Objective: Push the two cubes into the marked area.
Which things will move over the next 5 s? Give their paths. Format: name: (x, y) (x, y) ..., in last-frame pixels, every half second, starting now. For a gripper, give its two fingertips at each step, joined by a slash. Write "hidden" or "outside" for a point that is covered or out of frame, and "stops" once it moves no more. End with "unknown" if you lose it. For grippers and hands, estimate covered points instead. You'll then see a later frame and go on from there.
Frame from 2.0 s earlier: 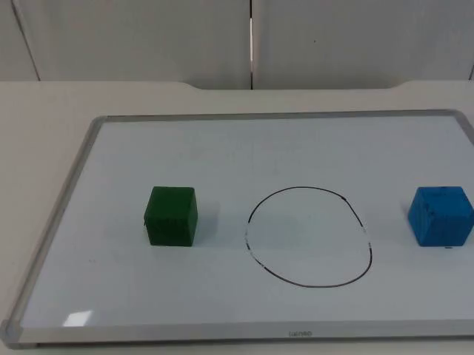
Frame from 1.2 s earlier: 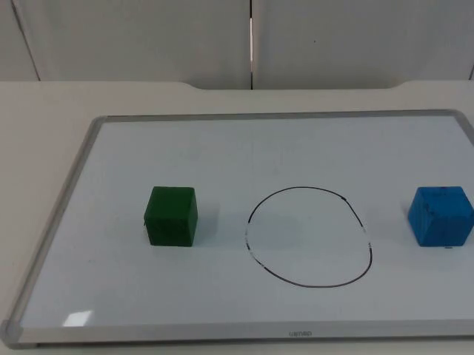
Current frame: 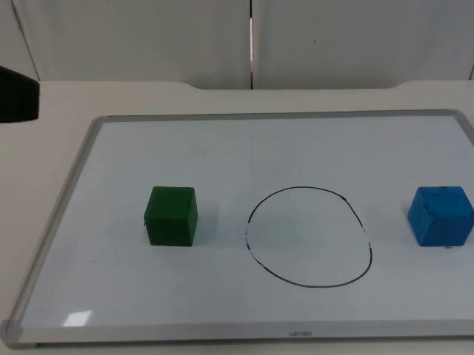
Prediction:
green cube: (171, 216) (171, 216) (171, 216) (171, 216) (171, 216) (171, 216) (172, 216) (175, 217) (180, 218) (190, 219) (202, 221)
robot's left gripper: (18, 97)/(18, 97) (85, 162)/(85, 162) (120, 174)/(120, 174) (129, 183)/(129, 183) (115, 197)/(115, 197) (124, 218)/(124, 218) (144, 224)/(144, 224) (153, 228)/(153, 228) (158, 227)/(158, 227) (166, 227)/(166, 227) (179, 230)/(179, 230)

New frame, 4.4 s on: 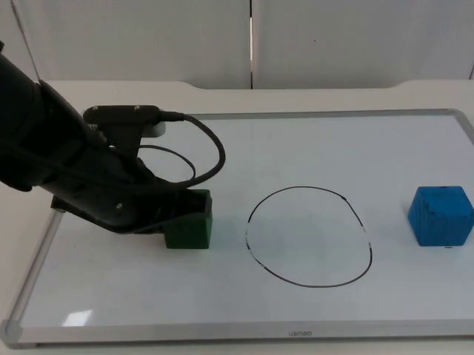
green cube: (187, 219) (199, 221) (211, 223) (223, 225) (230, 225) (238, 226) (245, 226) (269, 229) (288, 230) stops
robot's left gripper: (166, 227)/(166, 227) (174, 231)/(174, 231) (193, 220)/(193, 220) (199, 231)/(199, 231) (206, 239)/(206, 239) (215, 237)/(215, 237) (222, 243)/(222, 243) (245, 240)/(245, 240) (263, 234)/(263, 234) (265, 232)/(265, 232) (204, 73)/(204, 73)

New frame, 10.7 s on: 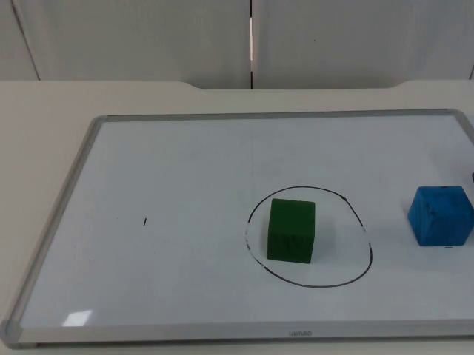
blue cube: (441, 216) (441, 216) (427, 218) (413, 220) (406, 221) (402, 222) (399, 223) (390, 225) (382, 226) stops
robot's right gripper: outside outside outside outside (462, 206)/(462, 206) (461, 206)/(461, 206) (461, 206)/(461, 206) (452, 211)/(452, 211) (443, 213)/(443, 213) (439, 211)/(439, 211) (437, 207)/(437, 207)

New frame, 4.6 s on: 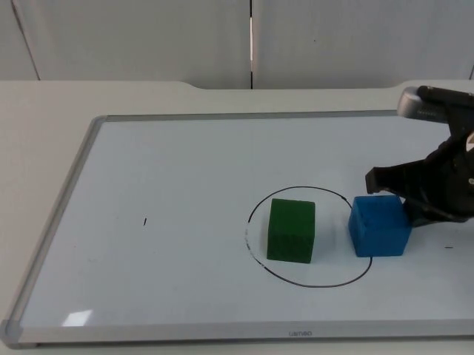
blue cube: (380, 226) (379, 226) (378, 226) (370, 227) (348, 232) (340, 234) stops
robot's right gripper: (439, 210)/(439, 210) (437, 206)/(437, 206) (436, 206)/(436, 206) (435, 207)/(435, 207) (409, 209)/(409, 209) (397, 210)/(397, 210) (405, 192)/(405, 192) (470, 57)/(470, 57) outside outside outside

